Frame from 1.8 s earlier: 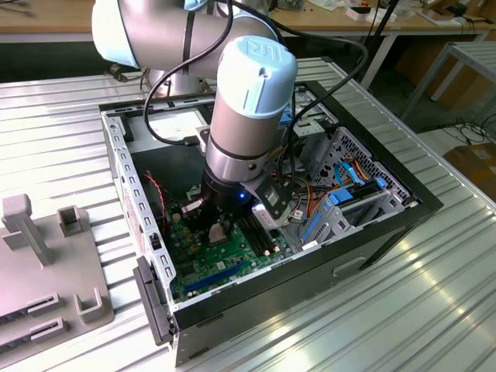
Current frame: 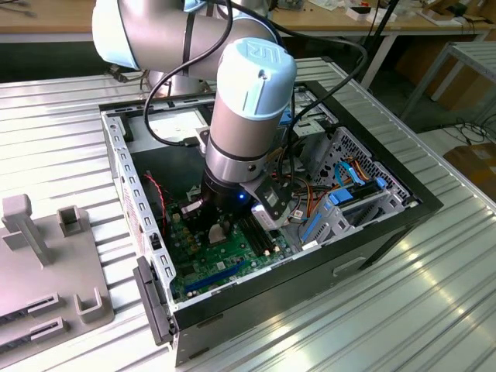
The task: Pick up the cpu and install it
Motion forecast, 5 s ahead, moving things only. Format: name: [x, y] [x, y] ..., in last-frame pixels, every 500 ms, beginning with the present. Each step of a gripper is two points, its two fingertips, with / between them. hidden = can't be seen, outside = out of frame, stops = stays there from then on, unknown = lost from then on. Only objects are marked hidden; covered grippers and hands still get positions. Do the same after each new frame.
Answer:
gripper: [223, 231]/[204, 237] [227, 229]/[201, 238] [228, 225]/[201, 233] [228, 221]/[201, 229] [223, 223]/[207, 229] [218, 225]/[212, 227] [215, 226]/[215, 226] stops

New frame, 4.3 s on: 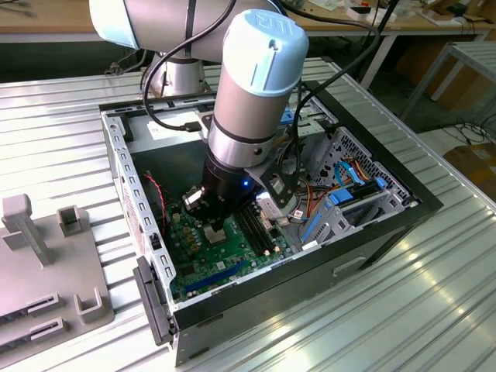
gripper: [215, 226]/[215, 226] [215, 225]/[215, 225] [215, 225]/[215, 225] [223, 222]/[222, 222] [227, 220]/[226, 220] [227, 218]/[227, 218] [228, 216]/[227, 216] [228, 213]/[228, 214] stops

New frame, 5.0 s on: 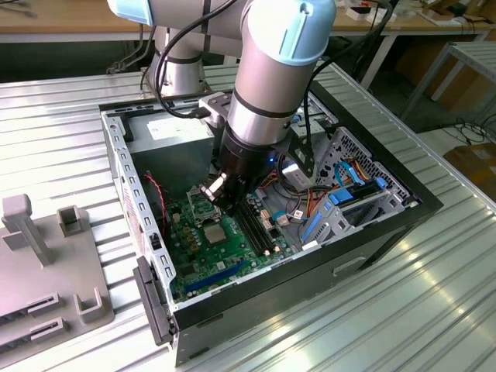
gripper: [229, 211]/[228, 211] [229, 211]/[228, 211] [229, 211]/[229, 212] [229, 211]/[229, 212] [229, 209]/[229, 209] [233, 207]/[232, 207] [236, 204]/[236, 204] stops

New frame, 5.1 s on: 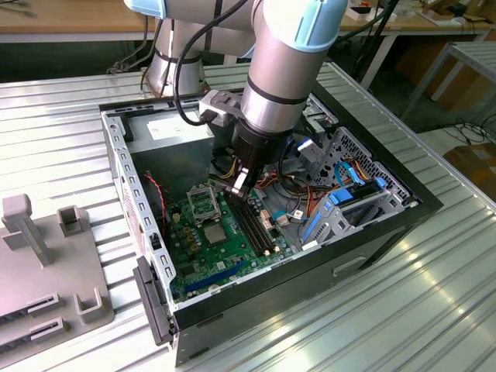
gripper: [239, 202]/[238, 202] [239, 202]/[238, 202] [239, 202]/[238, 202] [239, 202]/[239, 202] [239, 202]/[239, 202] [239, 202]/[239, 202] [238, 201]/[238, 202] [233, 192]/[233, 192] [231, 189]/[231, 189] stops

